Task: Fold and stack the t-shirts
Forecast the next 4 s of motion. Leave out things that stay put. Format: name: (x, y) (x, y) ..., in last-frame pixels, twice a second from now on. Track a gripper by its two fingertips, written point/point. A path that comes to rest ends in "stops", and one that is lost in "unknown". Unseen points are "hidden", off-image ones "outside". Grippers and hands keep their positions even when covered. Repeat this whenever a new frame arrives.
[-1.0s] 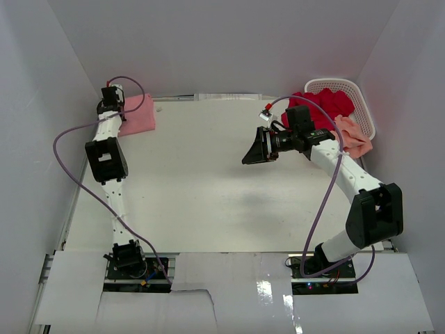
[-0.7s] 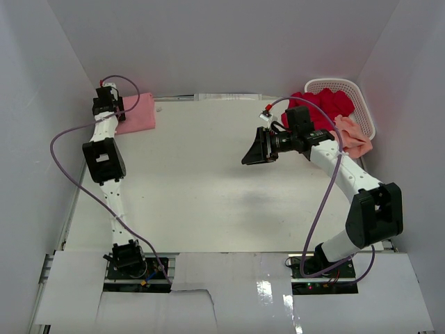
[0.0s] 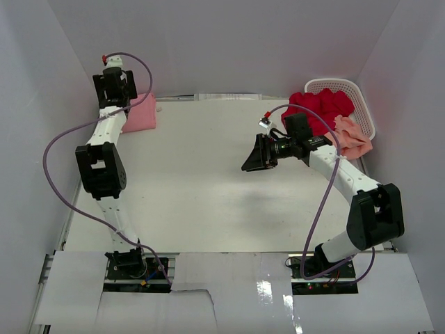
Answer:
robot's left gripper: (104, 94)/(125, 90) (107, 119)/(124, 113) (117, 118)/(120, 117) (113, 123)/(114, 122) (107, 125)/(110, 122) (112, 112)/(127, 102) (146, 159)/(166, 151) (141, 168)/(162, 160) (140, 167)/(161, 159)
robot's right gripper: (241, 168)/(245, 169) (243, 170)/(247, 171) (243, 170)/(247, 171) (242, 171)/(246, 172) (243, 175)/(247, 176) (243, 176)/(247, 177) (247, 172)/(254, 170) stops

